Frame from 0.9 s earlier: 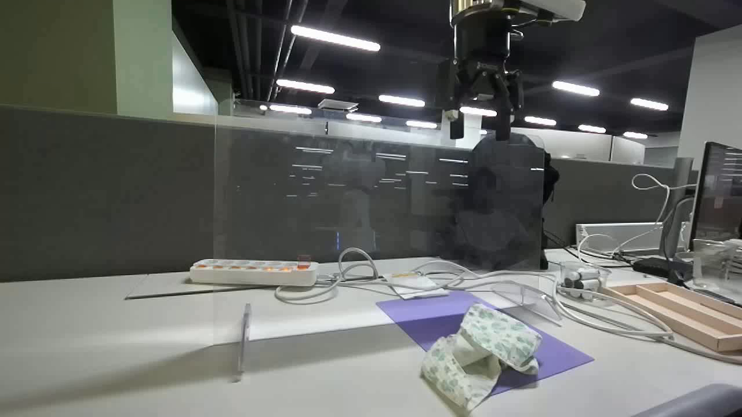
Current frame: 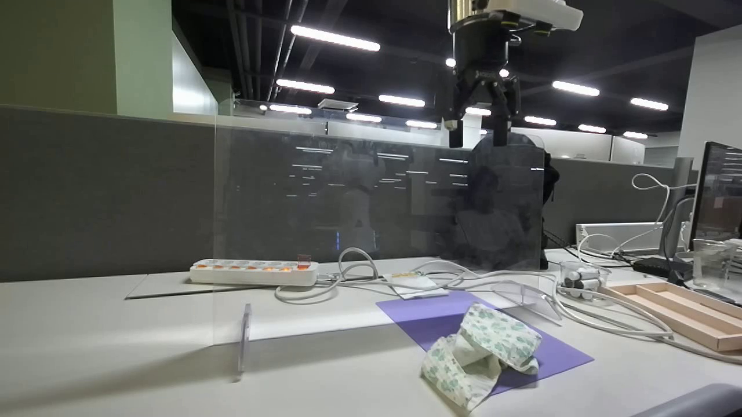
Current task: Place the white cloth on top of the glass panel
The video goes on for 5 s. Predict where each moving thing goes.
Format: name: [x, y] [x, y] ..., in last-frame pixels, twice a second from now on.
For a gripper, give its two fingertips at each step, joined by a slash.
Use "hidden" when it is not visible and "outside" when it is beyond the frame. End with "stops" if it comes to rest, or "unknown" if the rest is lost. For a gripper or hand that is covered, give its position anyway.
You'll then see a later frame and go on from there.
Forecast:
white cloth with green floral print: [480, 354] [480, 354] [480, 354] [480, 354] [480, 354] [480, 354] [480, 355] [479, 356] [477, 356] [470, 341] [451, 314]
gripper: [497, 146]/[458, 147] [494, 182]/[456, 190] [493, 208]/[456, 220] [496, 217]/[459, 230] [493, 263]/[458, 275] [500, 310]/[467, 325] [510, 331]/[479, 347] [511, 351]/[497, 359] [504, 349]/[504, 349] [488, 298]/[487, 298] [461, 198]/[461, 198]

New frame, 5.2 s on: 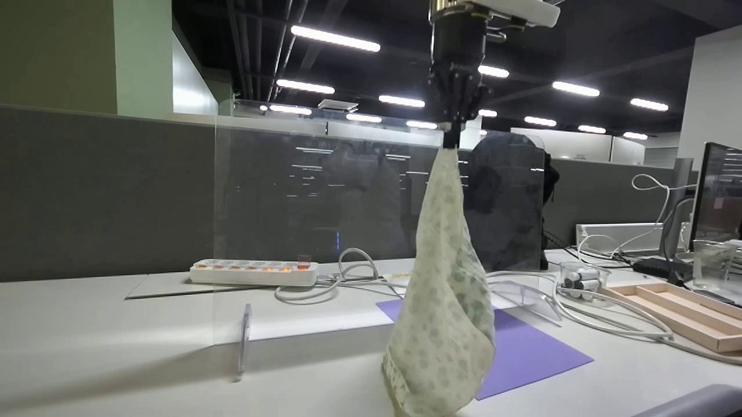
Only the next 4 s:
white cloth with green floral print: [441, 303] [437, 269] [414, 234] [406, 183] [411, 160] [420, 165] [421, 170] [423, 174] [424, 177]
gripper: [451, 148]/[450, 148] [447, 135]/[446, 135] [419, 116]/[418, 116] [405, 72]/[405, 72] [418, 65]/[418, 65] [416, 85]/[416, 85] [411, 116]/[410, 116] [399, 133]/[398, 133] [409, 128]/[392, 127]

